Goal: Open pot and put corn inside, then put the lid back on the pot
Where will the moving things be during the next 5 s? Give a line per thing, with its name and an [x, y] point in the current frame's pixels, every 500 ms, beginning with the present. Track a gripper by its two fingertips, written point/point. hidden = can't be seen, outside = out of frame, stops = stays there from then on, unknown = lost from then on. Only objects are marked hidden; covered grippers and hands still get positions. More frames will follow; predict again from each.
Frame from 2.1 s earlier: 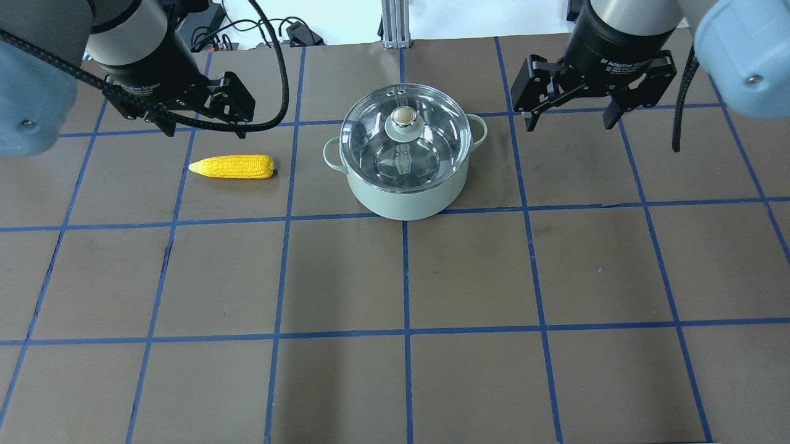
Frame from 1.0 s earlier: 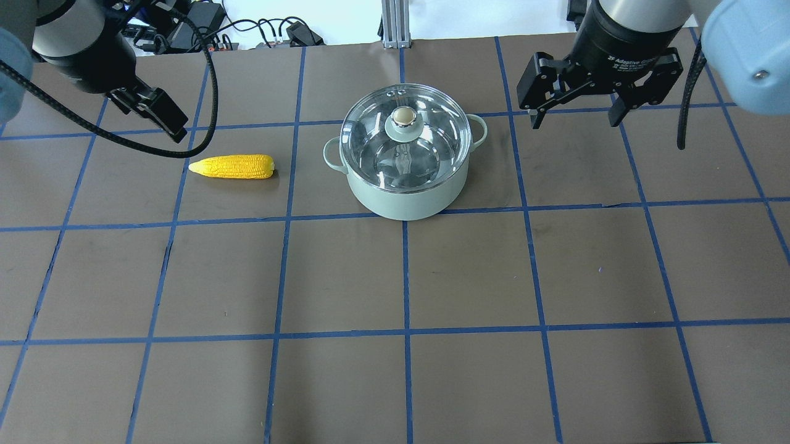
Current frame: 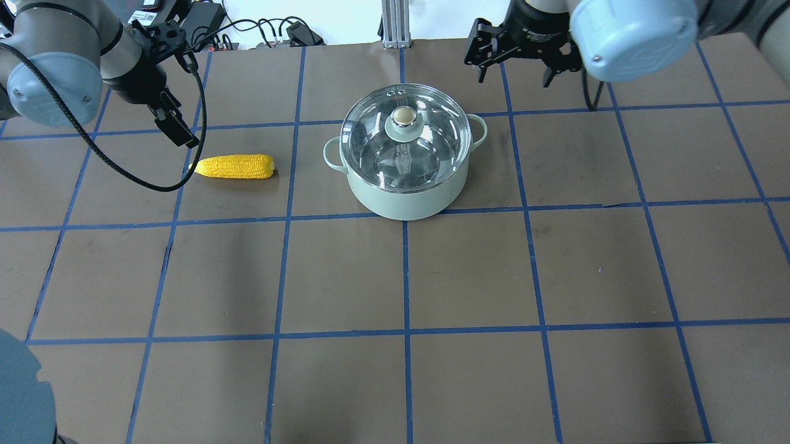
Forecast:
yellow corn cob: [232, 166] [232, 166] [232, 166] [232, 166] [232, 166] [232, 166] [233, 157] [219, 134] [234, 97] [316, 68] [389, 87]
glass pot lid: [405, 137] [405, 137] [405, 137] [405, 137] [405, 137] [406, 136] [410, 128] [467, 119] [537, 132] [554, 141] [554, 142]
robot's left gripper: [177, 109]/[195, 144] [196, 132]/[206, 163] [209, 139]/[216, 170] [217, 142]/[221, 174] [223, 147]/[225, 178] [224, 147]/[227, 178] [226, 154]/[228, 173] [214, 142]/[218, 157] [224, 97]/[230, 109] [304, 70]/[312, 85] [374, 86]/[381, 101]
robot's right gripper: [494, 78]/[554, 82] [417, 88]/[467, 95] [397, 103]/[445, 108] [397, 108]/[441, 111] [399, 111]/[439, 113] [404, 113]/[431, 115] [401, 97]/[426, 99] [438, 81]/[468, 81] [522, 97]/[558, 96] [539, 106]/[575, 104] [540, 106]/[576, 104]

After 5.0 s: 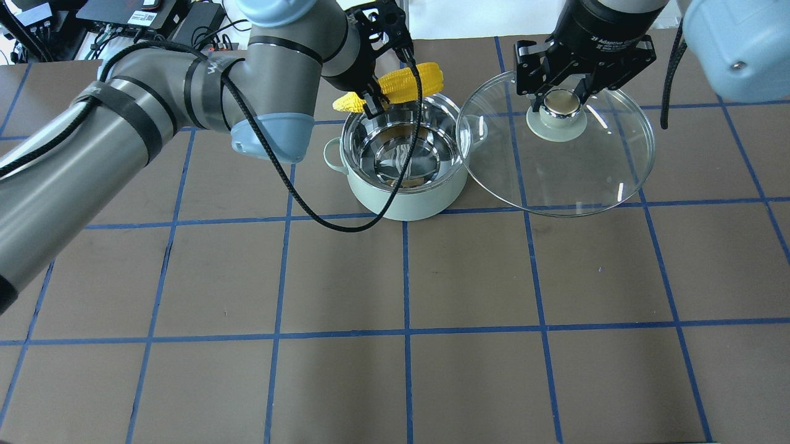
yellow corn cob: [390, 88] [395, 109] [400, 130] [404, 145] stops
glass pot lid: [554, 142] [554, 142] [554, 142] [554, 141] [548, 136] [492, 120] [419, 128] [403, 135] stops
robot's left gripper: [375, 87]/[382, 102] [392, 122]/[397, 135] [393, 129]/[399, 143] [383, 108]/[403, 142] [355, 108]/[385, 141] [249, 90]/[290, 114] [210, 113]/[263, 116] [177, 124]/[237, 121] [165, 128]/[227, 125] [170, 136]/[231, 133] [172, 138]/[233, 136]
robot's right gripper: [540, 106]/[576, 104] [540, 106]/[576, 104] [540, 106]/[576, 104] [539, 106]/[576, 104] [538, 101]/[574, 100] [488, 88]/[520, 89] [410, 102]/[436, 105] [402, 111]/[427, 115] stops

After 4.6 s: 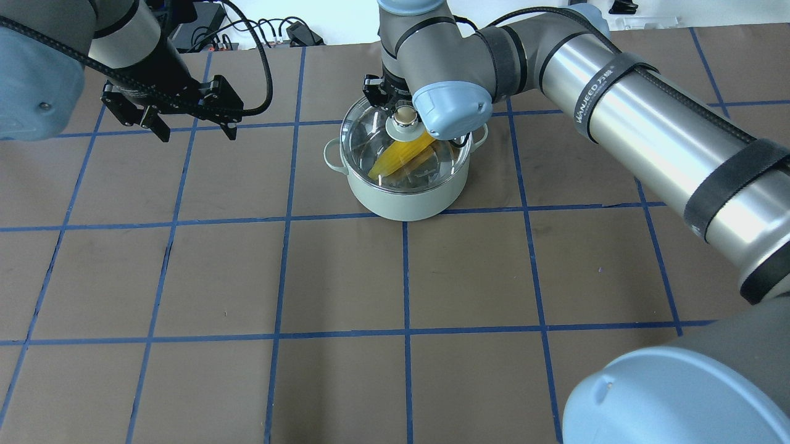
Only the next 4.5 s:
robot's right gripper: [405, 112]/[429, 115] [405, 111]/[429, 113] [405, 113]/[429, 116] [406, 113]/[430, 115] [406, 114]/[431, 117] [413, 94]/[466, 99] [523, 101]/[594, 102] [542, 118]/[617, 116] stops

